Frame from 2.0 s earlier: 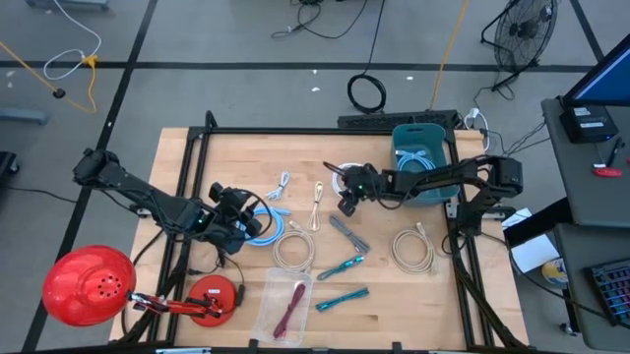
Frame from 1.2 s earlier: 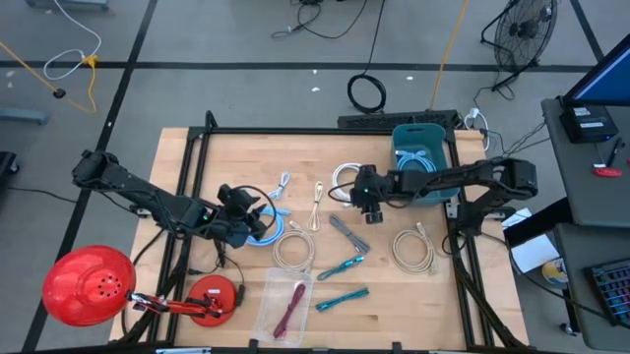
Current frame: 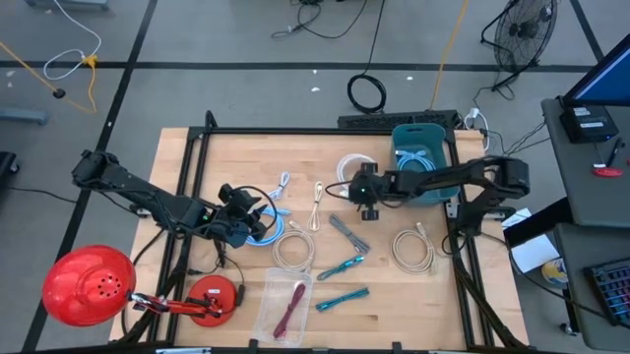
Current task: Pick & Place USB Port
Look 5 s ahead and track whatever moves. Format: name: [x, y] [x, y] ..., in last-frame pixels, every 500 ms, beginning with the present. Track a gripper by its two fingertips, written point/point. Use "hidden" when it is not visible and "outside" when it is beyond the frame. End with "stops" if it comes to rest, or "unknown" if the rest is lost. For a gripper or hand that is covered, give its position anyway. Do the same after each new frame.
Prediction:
white coiled cable: [356, 175] [377, 151] [405, 149] [422, 154] [423, 167] [423, 171] [421, 175] stops
robot's right gripper: [356, 192]/[356, 190] [371, 169]/[372, 167] [407, 153]/[409, 151] [417, 169]/[418, 167] [422, 181]/[423, 179] [423, 186]/[424, 183] [423, 188]/[424, 184] [423, 188]/[425, 180] [424, 166]/[429, 157] [397, 137]/[403, 129] [352, 151]/[356, 143]

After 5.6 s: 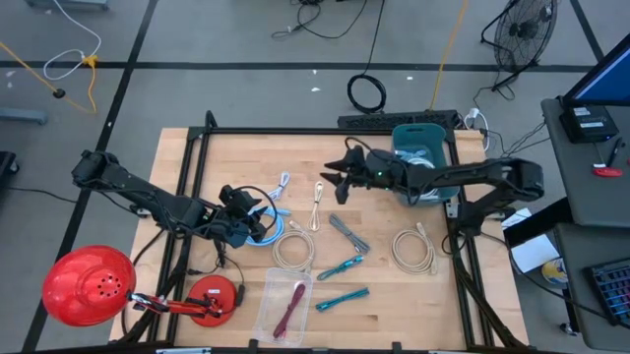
small white bundled USB cable: [280, 188] [280, 188] [280, 188] [280, 188] [280, 188] [280, 188] [280, 188] [280, 188] [280, 187] [285, 188] [300, 191]
robot's left gripper: [262, 200]/[268, 207] [263, 200]/[269, 207] [263, 203]/[269, 210] [264, 201]/[269, 208] [259, 180]/[265, 184] [261, 174]/[269, 179] [271, 174]/[282, 183] [273, 183]/[283, 193] [272, 189]/[281, 198] [278, 191]/[279, 192] [293, 189]/[293, 190]
robot's right gripper: [320, 172]/[324, 164] [301, 170]/[305, 162] [296, 190]/[295, 181] [295, 192]/[294, 185] [292, 199]/[292, 192] [301, 232]/[300, 225] [329, 228]/[330, 219] [363, 207]/[369, 199] [362, 211]/[366, 202] [359, 210]/[363, 202] [361, 200]/[363, 193]

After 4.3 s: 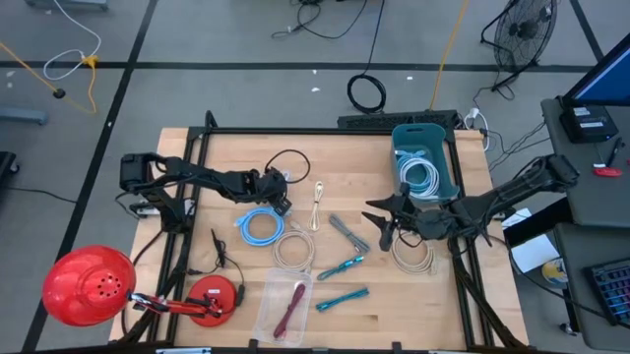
small white bundled USB cable: [280, 187] [294, 190] [309, 192] [314, 198] [314, 200] [315, 202] [315, 202] [315, 205] [315, 207] [316, 219] [315, 263]
robot's left gripper: [275, 191]/[279, 195] [285, 187]/[287, 189] [307, 198]/[308, 199] [309, 204]/[309, 206] [309, 207]/[309, 209] [309, 210]/[310, 211] [309, 210]/[310, 212] [309, 211]/[310, 213] [304, 210]/[305, 217] [266, 190]/[272, 199] [257, 182]/[264, 191]
robot's right gripper: [362, 211]/[366, 202] [356, 208]/[358, 200] [348, 204]/[349, 197] [318, 218]/[318, 210] [315, 214]/[315, 205] [315, 206]/[316, 197] [311, 208]/[312, 200] [311, 205]/[311, 203] [311, 205]/[311, 204] [313, 219]/[312, 218] [314, 269]/[314, 267]

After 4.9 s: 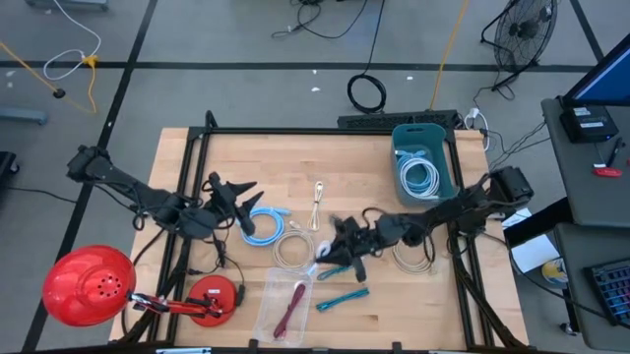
small white bundled USB cable: [318, 258] [301, 284] [286, 297] [285, 291] [283, 293] [278, 301] [279, 305] [279, 305] [278, 309] [276, 313] [274, 303]
robot's right gripper: [316, 259]/[315, 258] [301, 281]/[300, 280] [282, 299]/[282, 298] [280, 286]/[280, 285] [279, 294]/[279, 293] [274, 305]/[273, 304] [277, 308]/[276, 306] [278, 311]/[275, 303] [274, 307]/[274, 306] [267, 304]/[267, 303] [269, 298]/[269, 297]

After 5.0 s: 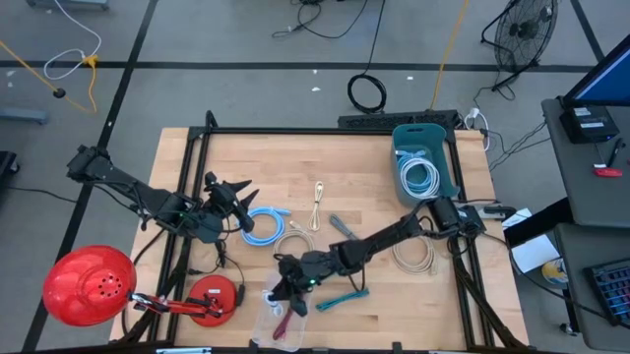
small white bundled USB cable: [274, 303] [276, 310] [281, 304] [286, 320] [285, 320] [287, 319] [294, 315] [301, 311] [299, 316] stops
clear plastic container: [282, 312] [282, 314] [282, 315] [282, 315] [282, 315] [283, 314] [289, 312] [295, 310] [291, 315] stops
maroon bundled cable: [288, 314] [288, 316] [288, 317] [288, 317] [288, 317] [290, 316] [296, 312] [302, 309] stops
robot's right gripper: [269, 298]/[269, 297] [271, 304]/[271, 304] [272, 306]/[271, 300] [274, 310]/[272, 302] [288, 302]/[287, 297] [292, 312]/[291, 309] [295, 299]/[294, 298] [294, 288]/[294, 288] [297, 307]/[296, 305] [291, 306]/[290, 302] [295, 311]/[293, 307]

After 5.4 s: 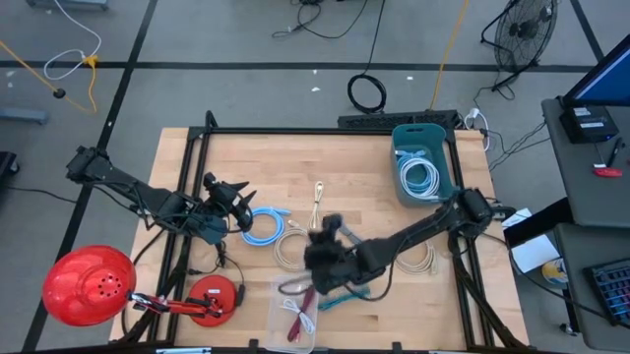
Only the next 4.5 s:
robot's right gripper: [309, 233]/[309, 231] [348, 183]/[352, 178] [366, 183]/[373, 176] [354, 207]/[359, 198] [345, 221]/[349, 211] [334, 205]/[338, 195] [323, 195]/[327, 185] [317, 196]/[324, 189] [313, 202]/[321, 195] [312, 211]/[319, 204]

